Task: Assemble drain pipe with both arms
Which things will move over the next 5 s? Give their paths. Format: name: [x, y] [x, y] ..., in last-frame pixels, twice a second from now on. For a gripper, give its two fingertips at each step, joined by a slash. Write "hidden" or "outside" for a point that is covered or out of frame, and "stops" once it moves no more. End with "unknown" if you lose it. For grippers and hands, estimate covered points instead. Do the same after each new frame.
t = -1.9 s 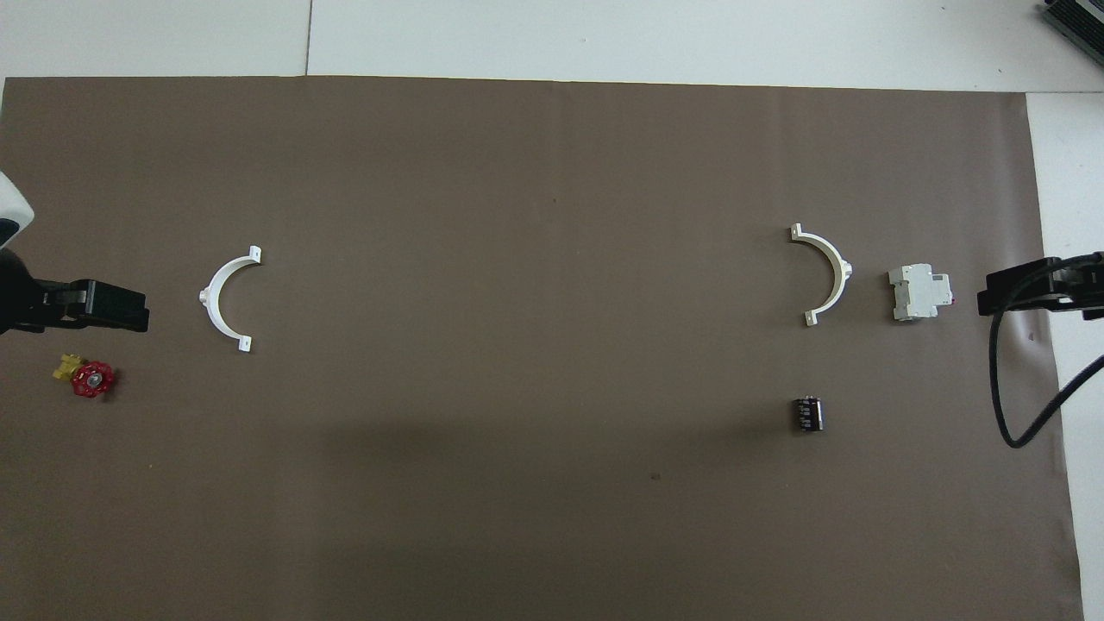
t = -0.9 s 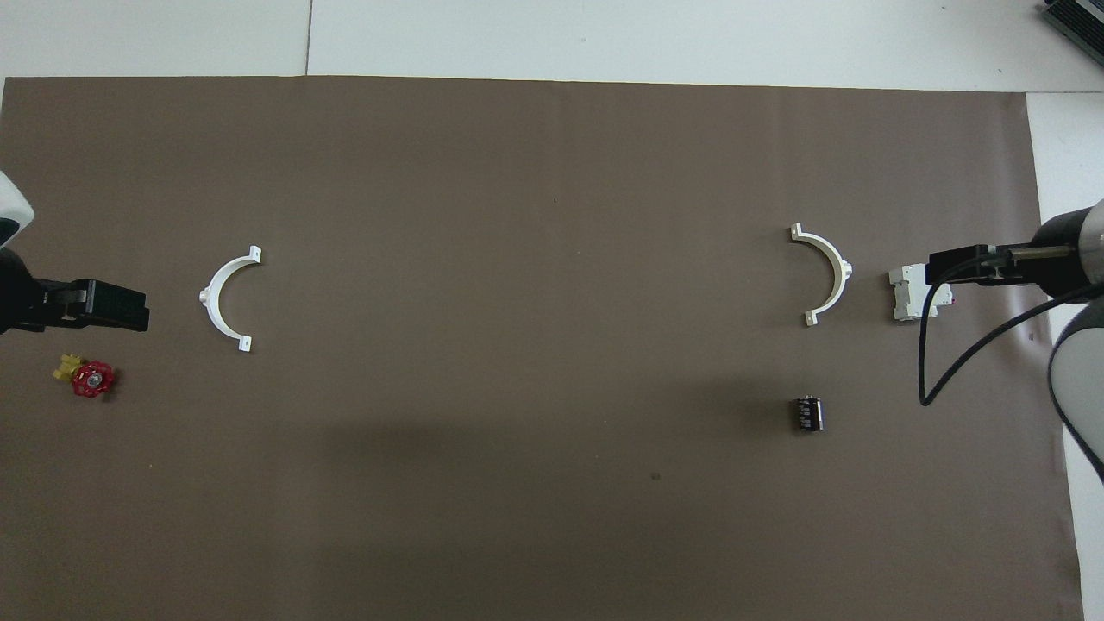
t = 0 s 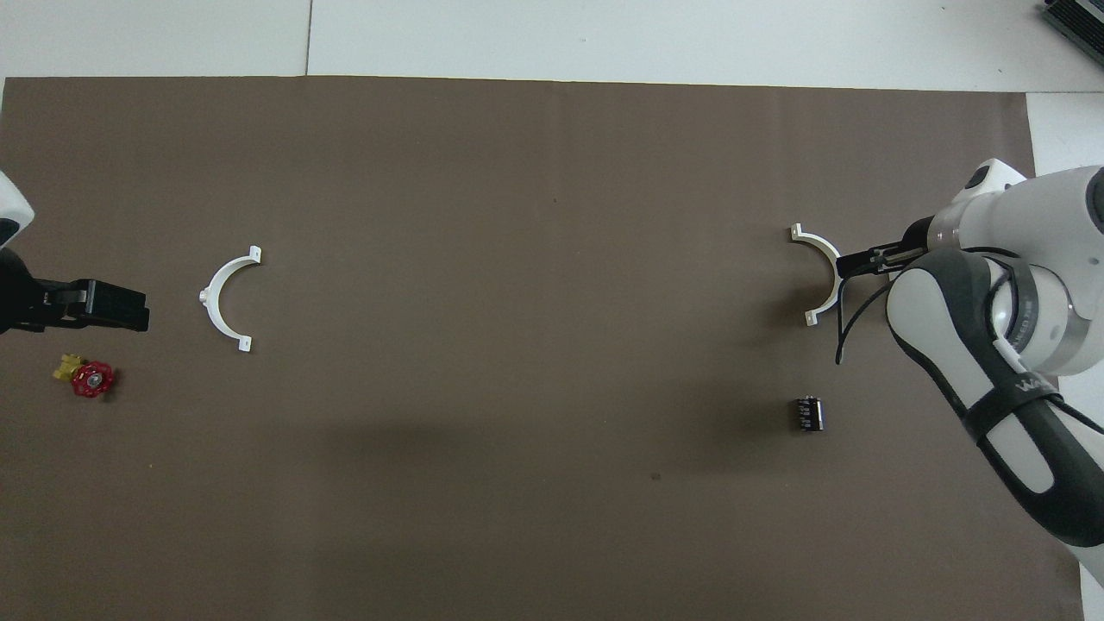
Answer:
white half-ring pipe clamp: [823, 274] [823, 274] [823, 275] [823, 277] [810, 250] [716, 237] [594, 284] [559, 298] [545, 305] stops
robot's right gripper: [896, 256]/[838, 268] [879, 267]/[825, 281] [870, 276]/[824, 288] [855, 278]/[839, 281] [832, 244]/[828, 244] [713, 255]/[708, 254] [613, 300]/[608, 298] [574, 318]/[570, 315] [559, 324]/[555, 322] stops

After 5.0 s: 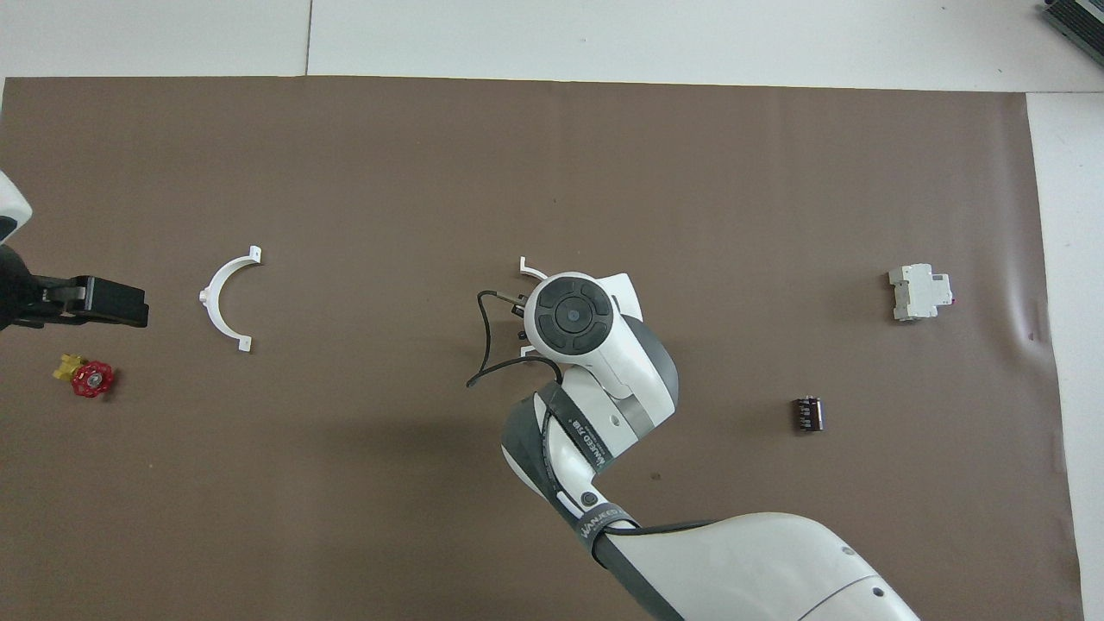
robot's left gripper: [136, 314]/[37, 316] [136, 314]/[37, 316] [142, 297]/[47, 300] [140, 282]/[58, 293] [191, 275]/[127, 304] [235, 297]/[179, 328] [236, 305]/[178, 329] [237, 306]/[182, 333] [236, 306]/[187, 331] [230, 312]/[205, 325] [225, 311]/[221, 313]
robot's right gripper: [561, 326]/[556, 324] [567, 331]/[546, 321] [619, 303]/[559, 275] [811, 250]/[739, 235] [918, 283]/[840, 270] [1025, 292]/[943, 282] [1084, 291]/[989, 285] [1094, 287]/[997, 288] outside/[1020, 301] outside/[1011, 292] [1101, 290]/[1002, 294]

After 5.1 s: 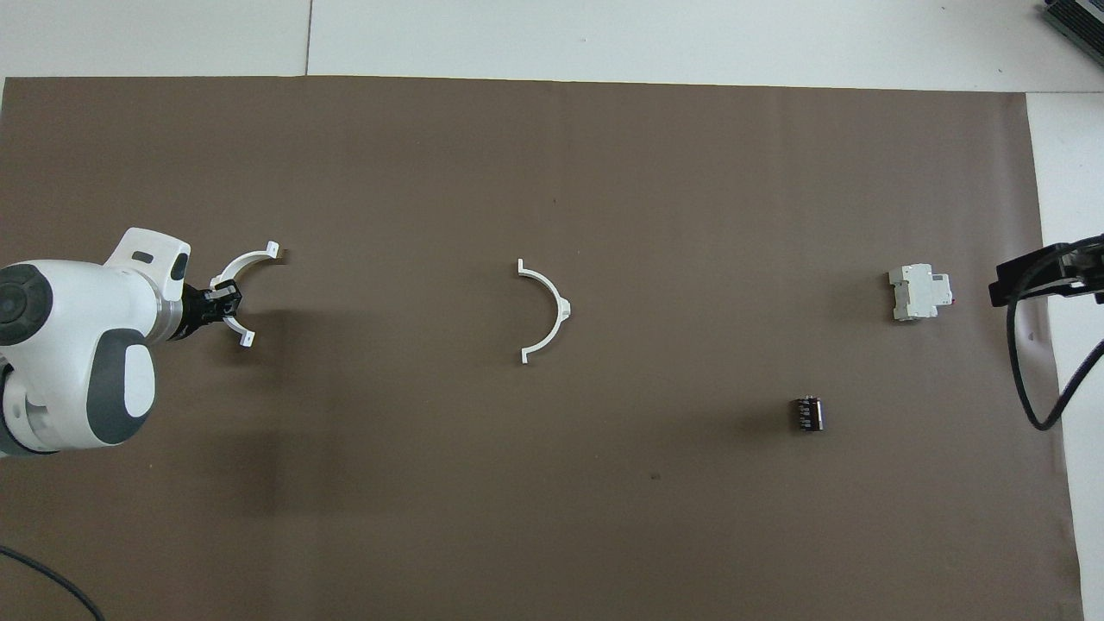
white half-ring pipe clamp: [242, 293] [317, 274] [402, 280] [448, 296] [478, 308] [491, 312] stops
robot's left gripper: [224, 305]/[220, 307] [274, 276]/[270, 279] [394, 303]/[390, 306] [458, 323]/[455, 326] [476, 332]/[473, 336] [487, 336]/[484, 340] [491, 336]/[488, 339] [492, 335]/[489, 338] [492, 334]/[489, 337] [492, 334]/[489, 337] [501, 323]/[479, 346]

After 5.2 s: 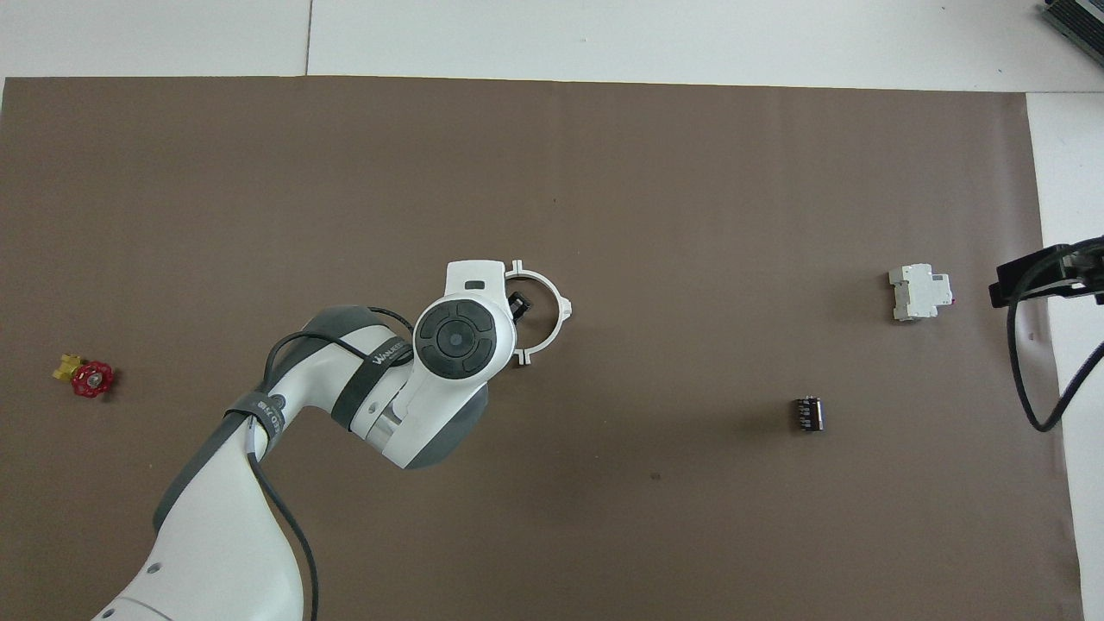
robot's left gripper: [509, 314]/[470, 355] [496, 312]/[454, 354] [362, 287]/[297, 320] [164, 294]/[78, 312] [96, 327]/[2, 329] [182, 318]/[91, 312] [165, 289]/[70, 286] [160, 300]/[63, 296] [146, 294]/[46, 290] [133, 279]/[30, 276] [148, 283]/[51, 282]

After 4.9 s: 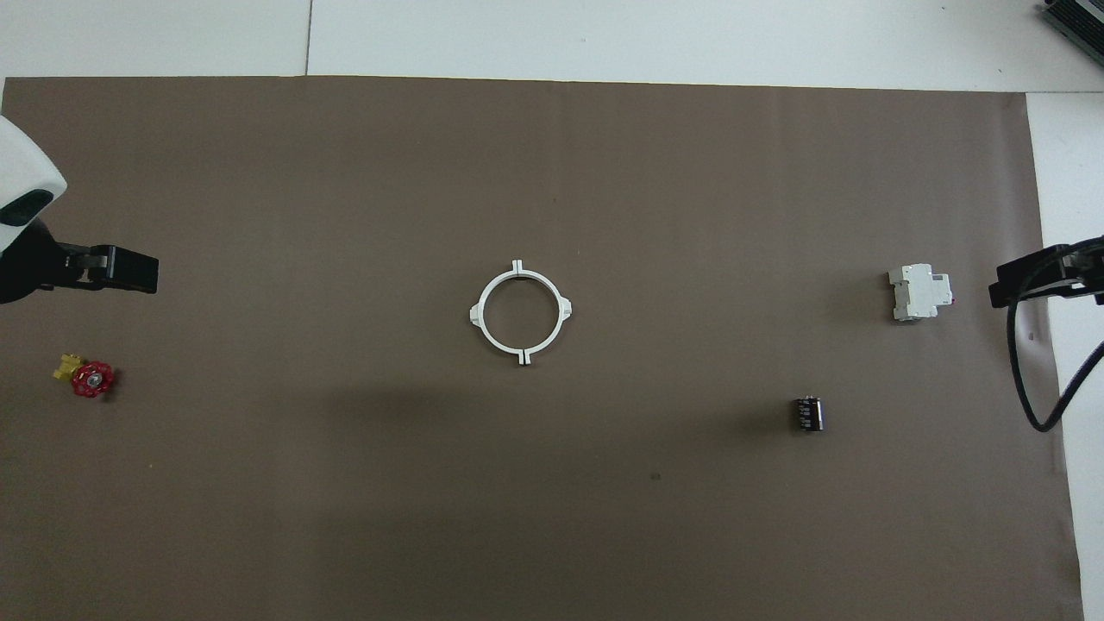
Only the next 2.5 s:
robot's left gripper: [144, 280]/[46, 278] [136, 297]/[37, 297] [142, 302]/[43, 302] [147, 318]/[49, 317] [137, 325]/[36, 324] [140, 326]/[39, 325]

